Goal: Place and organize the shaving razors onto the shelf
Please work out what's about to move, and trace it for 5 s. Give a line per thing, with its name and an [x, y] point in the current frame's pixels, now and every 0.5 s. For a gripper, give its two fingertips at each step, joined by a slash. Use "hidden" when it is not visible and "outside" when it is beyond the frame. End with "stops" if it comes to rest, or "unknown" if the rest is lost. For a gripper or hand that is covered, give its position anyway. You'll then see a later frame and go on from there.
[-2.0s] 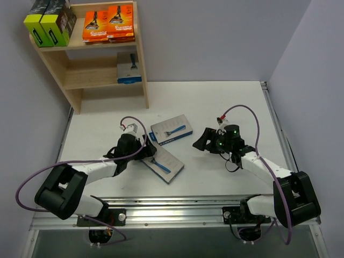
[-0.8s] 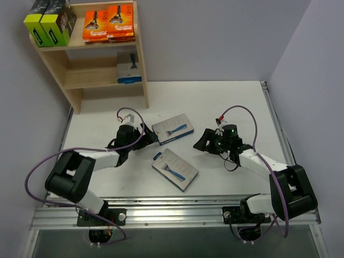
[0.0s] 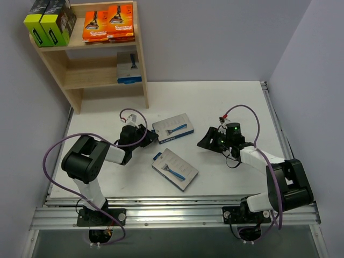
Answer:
grey and blue razor box: [173, 128] [174, 129] [166, 128] [165, 131] [166, 132] [163, 132] [159, 132] [154, 130] [152, 131] [150, 132] [149, 131]
robot's left gripper: [155, 136]/[157, 135] [153, 134]/[153, 134] [147, 128]/[147, 128] [147, 131]/[147, 131] [149, 132]/[149, 132] [150, 131]/[150, 131] [152, 142]/[152, 142] [150, 148]/[150, 148] [147, 151]/[150, 149] [128, 153]/[140, 145] [128, 151]/[138, 143]
robot's right gripper: [198, 144]/[206, 147] [198, 142]/[206, 145] [194, 139]/[203, 144] [184, 138]/[190, 149] [165, 135]/[170, 148] [159, 135]/[162, 149] [161, 130]/[163, 144] [160, 130]/[161, 136] [159, 133]/[160, 138] [159, 134]/[160, 138] [156, 131]/[157, 134]

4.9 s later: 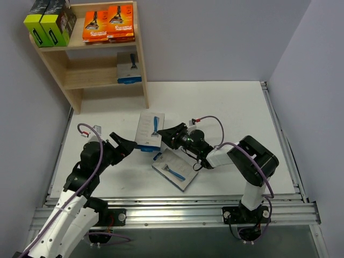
robot's left gripper: [124, 151]/[136, 142] [132, 149]/[140, 141] [131, 148]/[135, 141] [134, 148]/[136, 143] [132, 147]/[134, 143] [128, 143]/[129, 139] [128, 144]/[130, 140] stops
robot's right gripper: [158, 132]/[159, 136] [155, 131]/[156, 135] [154, 132]/[156, 136] [153, 132]/[154, 136] [152, 132]/[153, 137] [152, 130]/[154, 138] [153, 132]/[155, 139] [152, 133]/[152, 135] stops

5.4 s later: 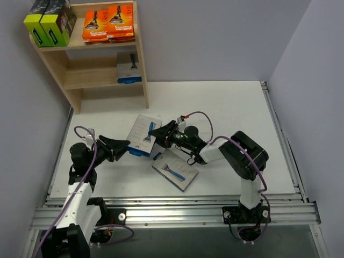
grey and blue razor box: [144, 135] [135, 128] [125, 115] [109, 102] [93, 90] [91, 79] [98, 71] [102, 68] [104, 67] stops
robot's left gripper: [129, 145]/[129, 141] [121, 141]/[120, 136] [111, 127]/[112, 123] [95, 113]/[96, 108] [81, 102]/[82, 96] [80, 90]/[81, 84] [87, 82]/[88, 77] [91, 78]/[92, 74] [94, 76]/[95, 72] [93, 77]/[95, 72] [93, 81]/[98, 72]
robot's right gripper: [149, 133]/[150, 137] [152, 131]/[155, 143] [166, 121]/[168, 130] [181, 120]/[184, 127] [191, 119]/[195, 127] [194, 114]/[197, 123] [198, 113]/[201, 123] stops

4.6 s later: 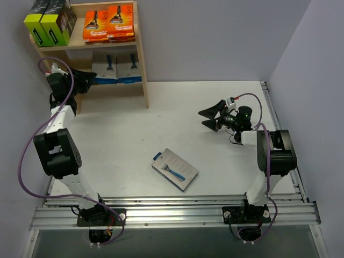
robot's left gripper: [93, 80]/[95, 73] [93, 81]/[99, 73] [90, 82]/[99, 74] [92, 80]/[99, 76] [93, 79]/[99, 75] [91, 80]/[103, 74] [86, 84]/[100, 76] [86, 85]/[100, 78] [106, 110]/[120, 106] [117, 125]/[132, 122] [116, 124]/[131, 122]
robot's right gripper: [199, 112]/[202, 122] [199, 113]/[202, 122] [199, 113]/[202, 122] [199, 113]/[202, 123] [200, 113]/[203, 122] [200, 113]/[203, 122] [200, 114]/[203, 124] [200, 119]/[205, 127] [188, 141]/[201, 144] [193, 169]/[198, 169] [186, 179]/[192, 179]

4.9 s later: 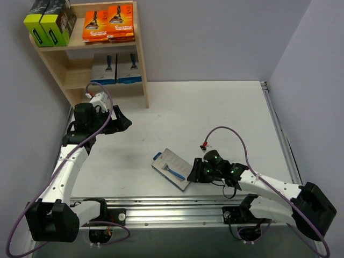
grey and blue razor box: [175, 170] [159, 161] [143, 153] [142, 153] [142, 153] [142, 153] [142, 153] [146, 153] [151, 153] stops
robot's left gripper: [116, 124]/[131, 122] [118, 124]/[132, 122] [115, 123]/[129, 121] [109, 125]/[124, 121] [106, 136]/[120, 128] [115, 145]/[127, 136] [121, 148]/[132, 140] [123, 149]/[134, 140] [130, 148]/[136, 144] [135, 147]/[139, 144] [124, 144]/[132, 139]
robot's right gripper: [188, 179]/[193, 179] [166, 164]/[173, 163] [159, 154]/[167, 148] [159, 156]/[169, 154] [163, 167]/[172, 165] [171, 162]/[180, 162] [171, 162]/[179, 161] [172, 162]/[180, 160] [173, 163]/[180, 162] [173, 163]/[181, 163] [176, 160]/[183, 161]

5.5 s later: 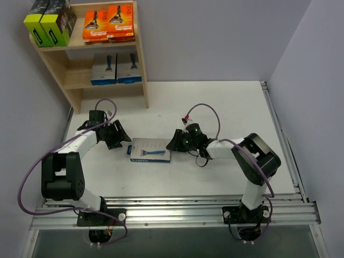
grey and blue razor box: [150, 150] [150, 145] [150, 142] stops
robot's left gripper: [122, 145]/[130, 140] [118, 147]/[128, 142] [117, 148]/[124, 142] [124, 152]/[131, 147] [124, 151]/[130, 147] [120, 154]/[126, 149] [119, 153]/[126, 149] [121, 153]/[128, 149] [122, 152]/[129, 148] [123, 152]/[128, 149] [126, 151]/[126, 151]
robot's right gripper: [168, 147]/[171, 148] [167, 133]/[169, 133] [175, 128]/[178, 128] [180, 136]/[182, 137] [183, 136]/[186, 136] [183, 137]/[185, 138] [184, 138]/[186, 139] [183, 140]/[185, 141] [184, 141]/[186, 142] [187, 141]/[189, 142] [188, 141]/[190, 142]

